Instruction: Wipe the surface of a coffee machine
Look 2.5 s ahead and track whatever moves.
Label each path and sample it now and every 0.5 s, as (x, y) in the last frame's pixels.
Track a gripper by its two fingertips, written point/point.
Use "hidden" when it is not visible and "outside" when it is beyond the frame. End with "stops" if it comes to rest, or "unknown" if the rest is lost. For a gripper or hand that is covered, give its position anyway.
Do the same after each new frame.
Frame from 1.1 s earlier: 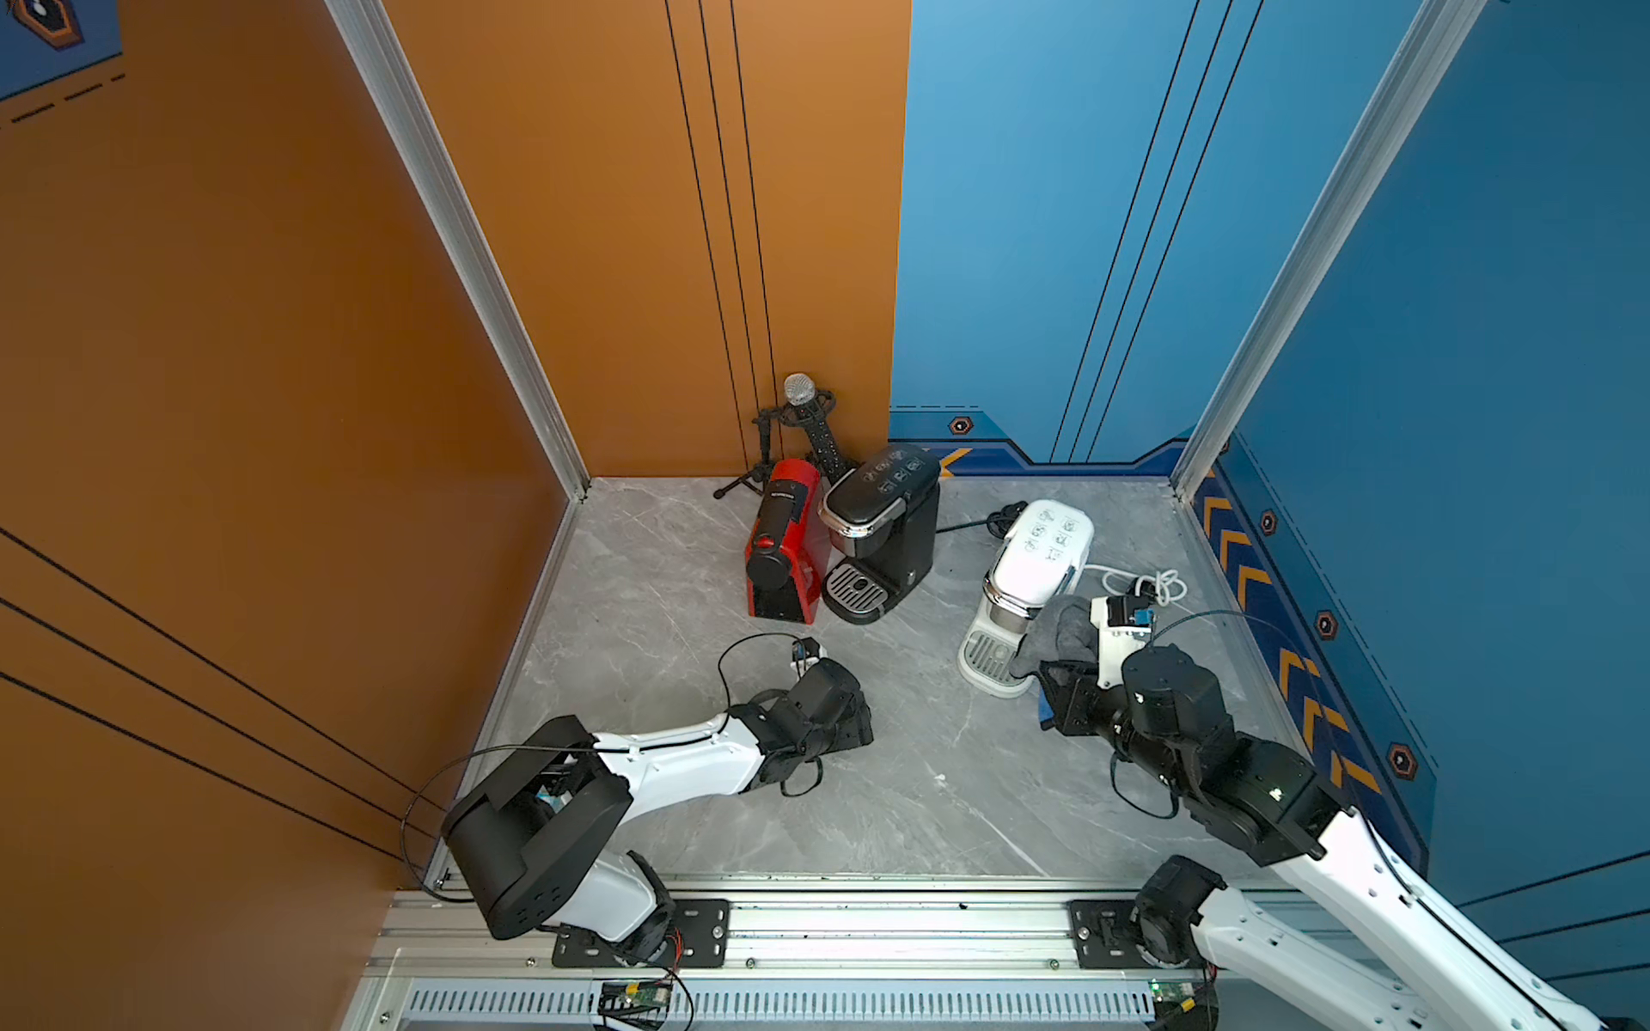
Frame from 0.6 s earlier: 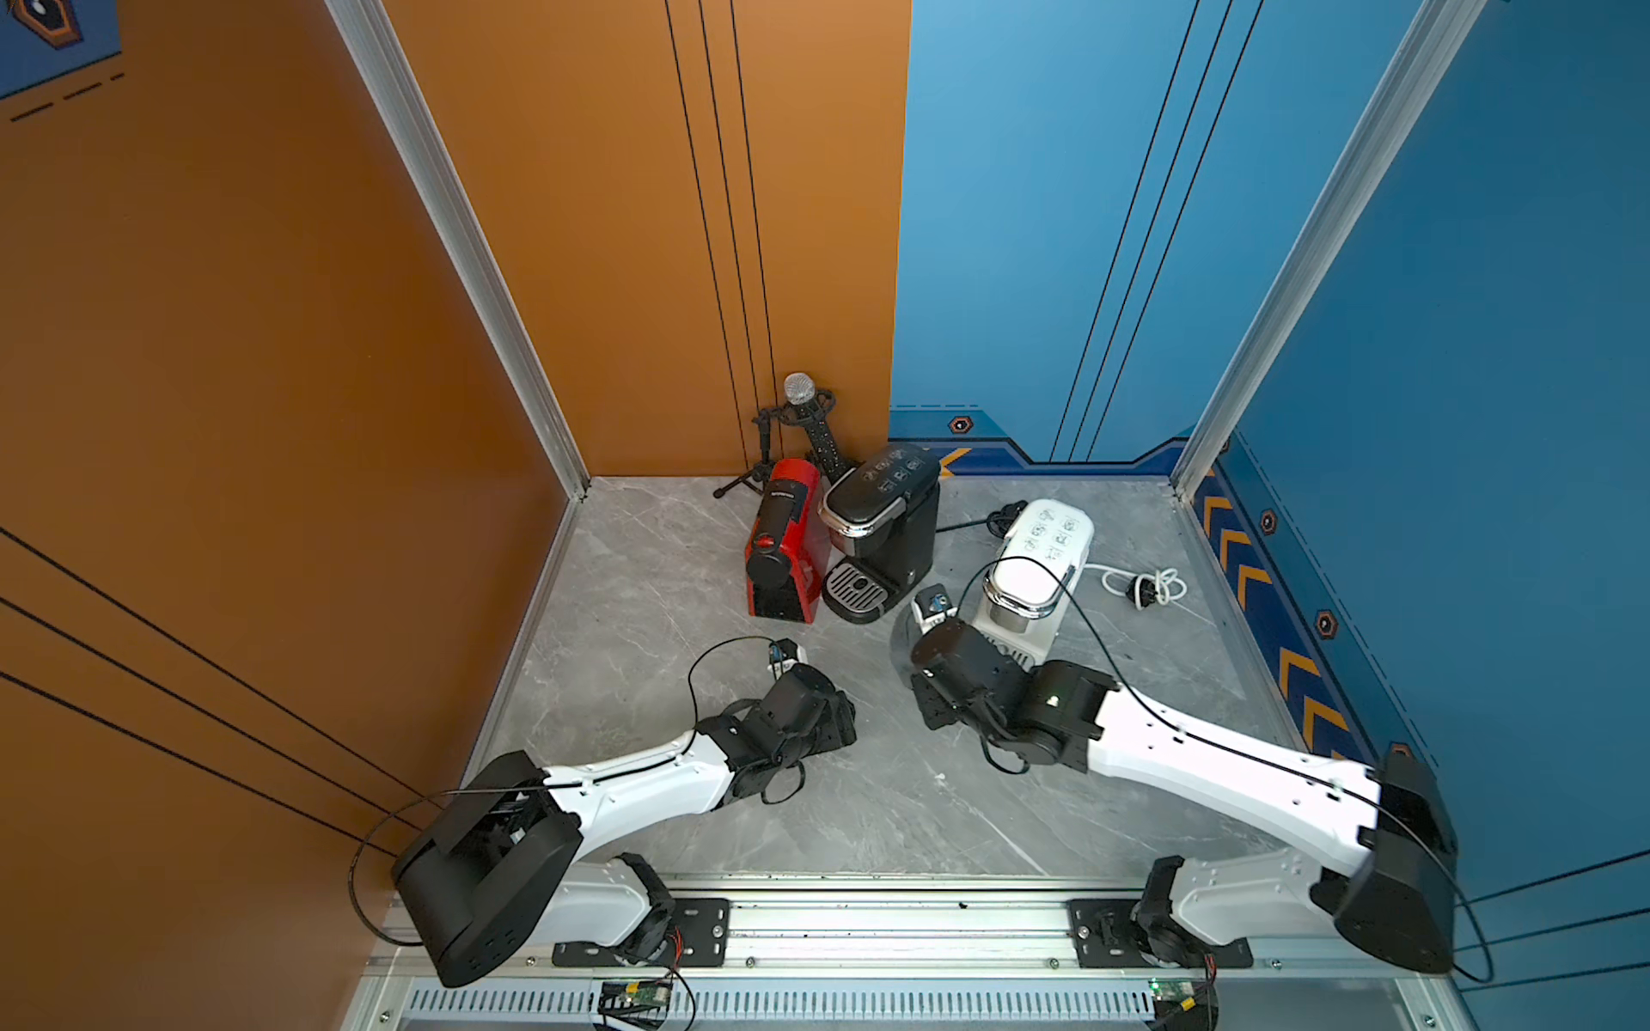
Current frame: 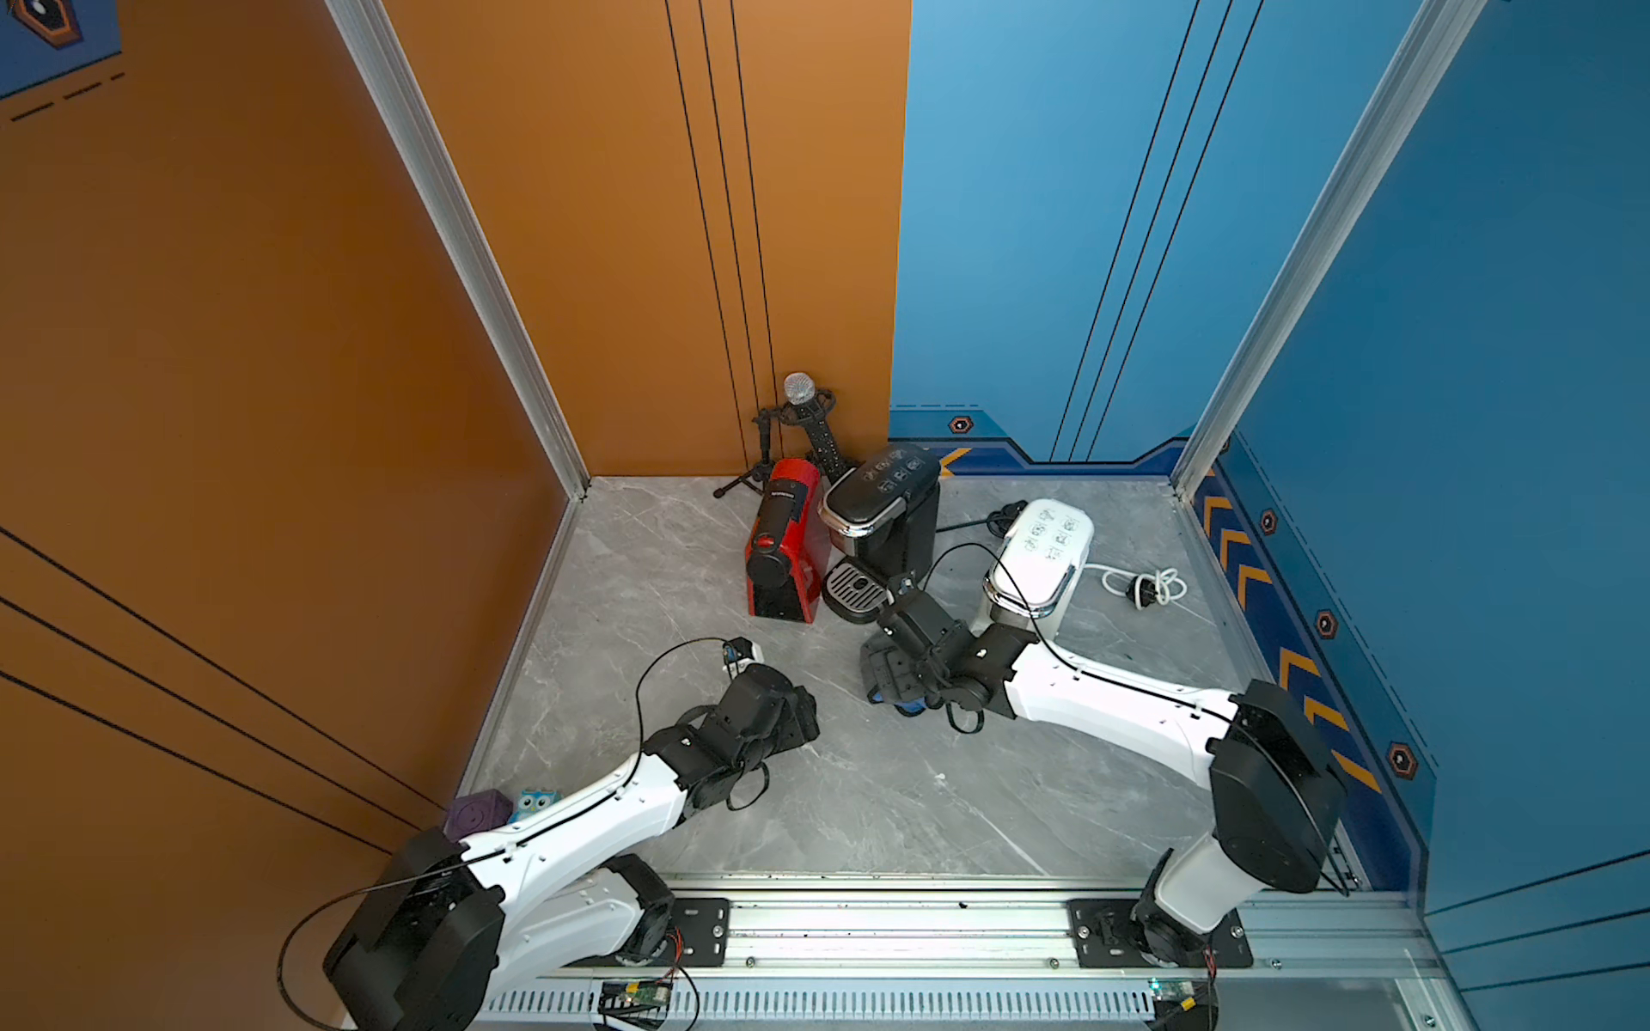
robot's left gripper: (766, 717)/(813, 702) (720, 689)/(768, 669) (619, 669)/(676, 632) (606, 687)/(663, 650) (609, 655)/(672, 636) (650, 637)/(711, 634)
robot's right gripper: (883, 666)/(940, 643) (1010, 596)/(1082, 592) (1144, 590)/(1210, 626) (1136, 596)/(1201, 630) (1112, 619)/(1176, 643) (1073, 618)/(1136, 626)

